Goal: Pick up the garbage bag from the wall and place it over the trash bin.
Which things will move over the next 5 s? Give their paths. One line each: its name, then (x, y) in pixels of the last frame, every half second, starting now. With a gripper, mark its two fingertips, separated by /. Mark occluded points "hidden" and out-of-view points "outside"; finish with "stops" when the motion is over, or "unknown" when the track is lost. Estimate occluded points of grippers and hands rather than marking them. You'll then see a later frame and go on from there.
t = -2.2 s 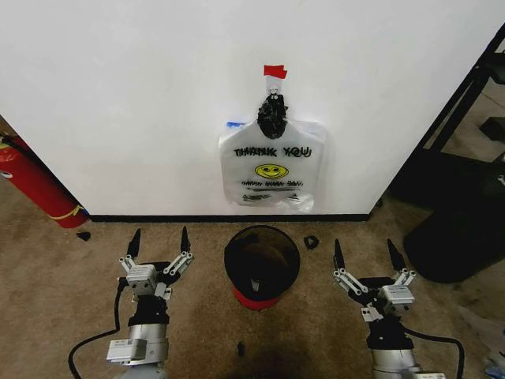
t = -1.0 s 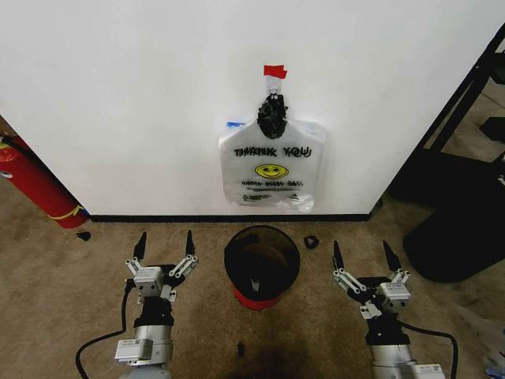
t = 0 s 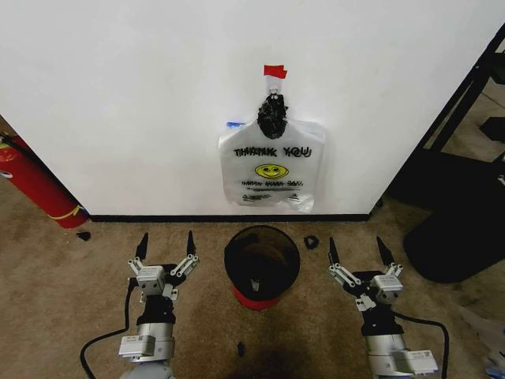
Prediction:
robot's left gripper: (148, 234)/(189, 232) (148, 234)/(189, 231) (148, 238)/(188, 236) (147, 241)/(187, 238) (145, 244)/(185, 240) (144, 239)/(184, 235) stops
robot's right gripper: (374, 239)/(334, 241) (369, 234)/(330, 237) (365, 206)/(330, 208) (342, 193)/(311, 199) (314, 166)/(286, 173) (297, 140)/(270, 148) (287, 130)/(260, 137) (276, 127)/(253, 133) (270, 126)/(262, 128) (267, 125)/(267, 125) (281, 143)/(281, 143)

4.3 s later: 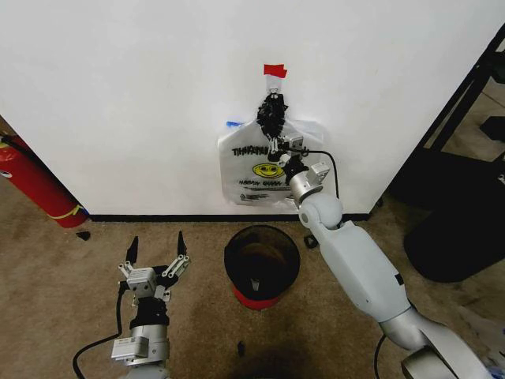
translucent smiley plastic bag with blue handles: (270, 161) (270, 163) (271, 164) (273, 165) (279, 168) (287, 174) (292, 179) (297, 189) (301, 194) (306, 201) (311, 202)
robot's left gripper: (138, 238)/(179, 233) (140, 239)/(181, 234) (143, 239)/(183, 235) (146, 239)/(186, 235) (148, 239)/(188, 236) (148, 239)/(188, 236) (149, 239)/(188, 236) (151, 238)/(189, 235) (152, 239)/(190, 235) (153, 239)/(192, 236) (159, 237)/(197, 235)
robot's right gripper: (267, 126)/(267, 126) (275, 134)/(275, 134) (288, 164)/(288, 164) (299, 178)/(299, 178) (305, 195)/(305, 195) (307, 210)/(307, 210) (313, 231)/(313, 231) (318, 251)/(318, 251) (325, 277)/(325, 277) (331, 292)/(330, 292) (342, 294)/(342, 294)

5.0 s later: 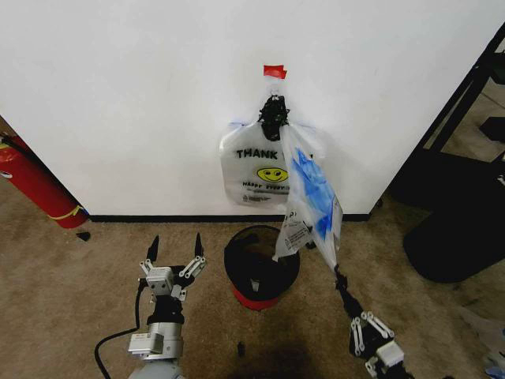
translucent smiley plastic bag with blue handles: (311, 202) (300, 195) (289, 188) (286, 186) (289, 188) (290, 188) (292, 188) (293, 189) (279, 188) (264, 188) (266, 188)
robot's left gripper: (159, 237)/(197, 235) (170, 206)/(210, 209) (237, 209)/(272, 216) (267, 193)/(300, 202) (270, 186)/(301, 194) (276, 191)/(296, 197) (287, 190)/(289, 190) (290, 185)/(290, 185) (274, 192)/(274, 192) (267, 191)/(268, 191) (269, 193)/(269, 193)
robot's right gripper: (342, 294)/(342, 294) (334, 245)/(334, 245) (322, 230)/(322, 230) (326, 230)/(326, 230) (328, 229)/(328, 229) (330, 226)/(330, 226) (331, 226)/(331, 226) (337, 225)/(336, 225) (356, 225)/(338, 230) (351, 201)/(333, 210) (314, 187)/(302, 193)

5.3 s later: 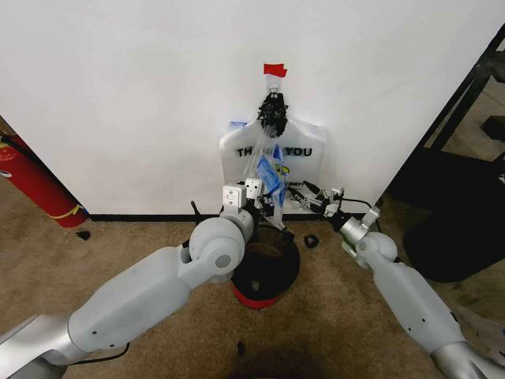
translucent smiley plastic bag with blue handles: (267, 189) (271, 188) (271, 188) (272, 189) (278, 193) (280, 199) (280, 207) (280, 213) (281, 209) (282, 203) (275, 209)
robot's left gripper: (269, 195)/(269, 195) (274, 196)/(274, 196) (273, 194)/(273, 195) (270, 196)/(270, 196) (261, 202)/(261, 202) (244, 213)/(244, 213) (236, 225)/(236, 225) (229, 232)/(230, 232) (225, 242)/(225, 242) (221, 215)/(221, 215) (192, 190)/(192, 190)
robot's right gripper: (304, 183)/(292, 189) (292, 183)/(283, 188) (288, 184)/(285, 185) (289, 184)/(288, 184) (299, 187)/(299, 187) (318, 208)/(318, 208) (324, 228)/(324, 228) (332, 232)/(332, 232) (338, 239)/(337, 239) (346, 212)/(346, 212) (343, 190)/(343, 190)

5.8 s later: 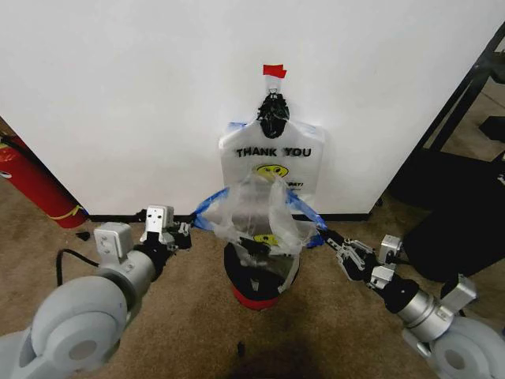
translucent smiley plastic bag with blue handles: (262, 226) (261, 236) (260, 238) (262, 253) (263, 256) (262, 257) (260, 259) (260, 267) (262, 268) (260, 264) (262, 263)
robot's left gripper: (193, 215)/(193, 215) (212, 209)/(212, 209) (214, 229)/(214, 229) (223, 254)/(223, 254) (216, 265)/(216, 265) (212, 271)/(212, 271) (212, 282)/(212, 282) (209, 291)/(209, 291) (210, 285)/(210, 285) (211, 280)/(211, 280) (210, 285)/(212, 286)
robot's right gripper: (320, 229)/(320, 229) (314, 229)/(314, 229) (305, 241)/(305, 241) (307, 255)/(307, 255) (314, 268)/(314, 268) (313, 274)/(313, 274) (308, 279)/(308, 279) (308, 285)/(308, 285) (306, 281)/(306, 281) (299, 274)/(299, 274) (305, 277)/(303, 278)

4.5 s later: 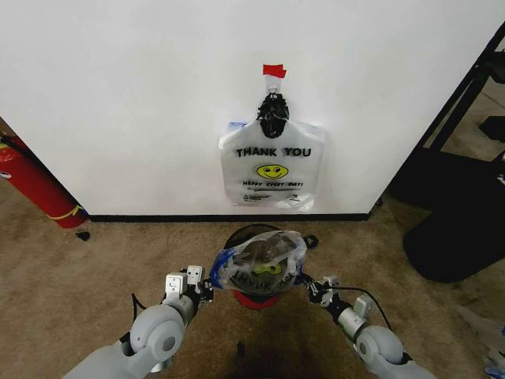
robot's left gripper: (211, 280)/(211, 280) (210, 285)/(212, 286) (198, 277)/(217, 281) (192, 262)/(225, 267) (194, 228)/(228, 233) (203, 211)/(234, 220) (228, 193)/(251, 208) (239, 199)/(254, 216) (237, 210)/(251, 226) (246, 219)/(258, 235) (250, 228)/(255, 235)
robot's right gripper: (299, 274)/(299, 274) (305, 277)/(303, 278) (326, 270)/(312, 277) (346, 260)/(324, 274) (383, 245)/(351, 249) (396, 254)/(359, 257) (418, 267)/(375, 270) (420, 271)/(375, 275) (423, 271)/(377, 275) (428, 271)/(382, 274) (424, 275)/(379, 277)

